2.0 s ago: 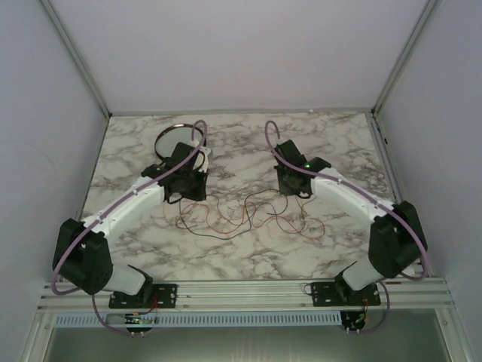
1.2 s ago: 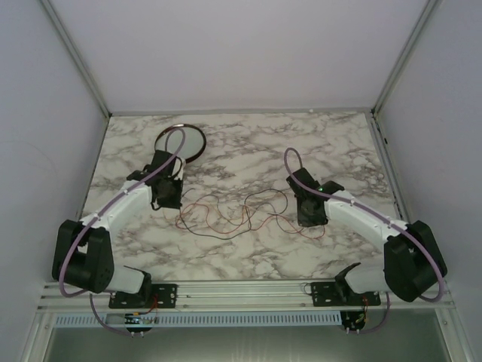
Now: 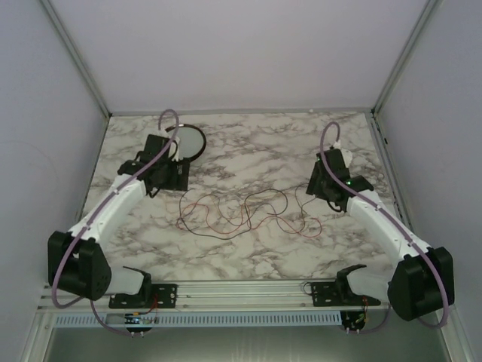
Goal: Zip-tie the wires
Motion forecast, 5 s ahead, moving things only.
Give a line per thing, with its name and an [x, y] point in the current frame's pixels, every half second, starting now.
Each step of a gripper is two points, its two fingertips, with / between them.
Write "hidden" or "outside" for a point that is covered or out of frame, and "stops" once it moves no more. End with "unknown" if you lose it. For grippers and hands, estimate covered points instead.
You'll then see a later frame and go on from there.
robot's left gripper: [163, 183]/[186, 186] [159, 144]/[187, 146] [166, 148]/[193, 153] [167, 148]/[194, 153] [172, 147]/[197, 152] [189, 141]/[208, 145] [214, 139]/[230, 144] [246, 156]/[263, 171] [257, 148]/[270, 158] [266, 149]/[267, 150] [263, 143]/[264, 143]
robot's right gripper: [313, 189]/[327, 194] [347, 187]/[360, 193] [345, 169]/[355, 173] [343, 173]/[350, 176] [347, 175]/[347, 175] [338, 153]/[338, 153] [299, 138]/[299, 138] [275, 126]/[276, 126] [268, 128]/[268, 129] [267, 130]/[269, 131] [296, 122]/[317, 126]

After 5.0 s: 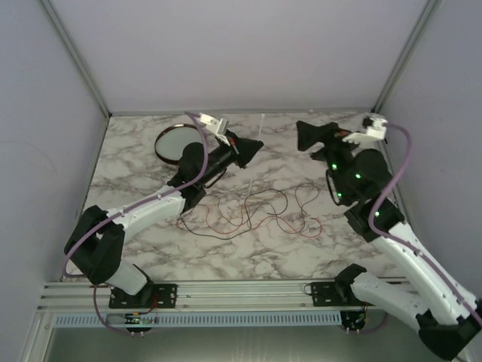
white zip tie: [255, 158] [258, 162] [259, 164] [262, 164] [263, 164] [257, 167] [254, 168] [253, 169] [253, 171] [252, 175] [251, 180]
robot's left gripper: [263, 143]/[263, 143] [266, 150]/[267, 151] [268, 151]/[268, 151] [268, 151]/[269, 153] [246, 141]/[251, 153] [254, 136]/[258, 145] [257, 137]/[258, 139] [257, 137]/[258, 139] [258, 140]/[258, 140] [243, 133]/[243, 133] [239, 128]/[239, 128]
robot's right gripper: [298, 122]/[318, 126] [275, 139]/[288, 133] [259, 145]/[265, 139] [259, 140]/[259, 140] [263, 140]/[263, 140] [250, 146]/[251, 146] [248, 148]/[248, 147] [248, 146]/[248, 146] [249, 149]/[250, 148] [269, 150]/[287, 138] [274, 163]/[295, 149]

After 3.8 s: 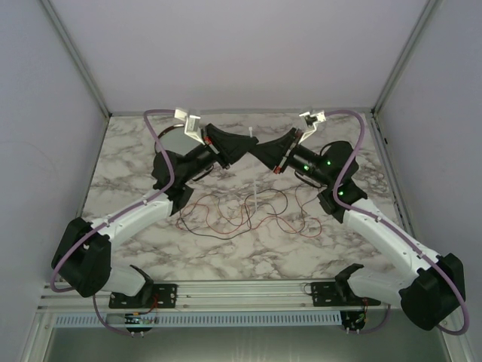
white zip tie: [253, 169] [252, 174] [251, 178] [250, 183] [249, 188] [248, 193] [247, 198] [246, 202] [245, 207] [244, 212] [244, 213]
robot's left gripper: [258, 139]/[258, 139] [246, 135]/[246, 135] [240, 135]/[241, 135] [240, 118]/[240, 119] [238, 148]/[238, 148] [240, 168]/[240, 168] [241, 179]/[242, 179] [240, 186]/[240, 186] [242, 194]/[242, 194] stops
robot's right gripper: [248, 147]/[248, 147] [263, 148]/[274, 140] [272, 163]/[293, 150] [275, 162]/[297, 149] [273, 167]/[295, 152] [261, 181]/[281, 160] [244, 214]/[256, 188] [242, 237]/[249, 210] [242, 250]/[242, 225] [239, 251]/[239, 227] [232, 244]/[232, 219]

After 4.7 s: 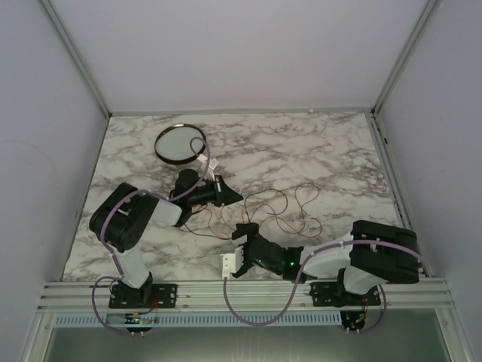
robot's right gripper: [236, 250]/[236, 225] [232, 239]/[233, 215] [237, 222]/[241, 199] [234, 214]/[241, 191] [240, 226]/[246, 201] [242, 229]/[254, 204] [250, 236]/[269, 224] [265, 252]/[283, 246] [274, 253]/[280, 250] [261, 245]/[261, 244] [224, 245]/[224, 244]

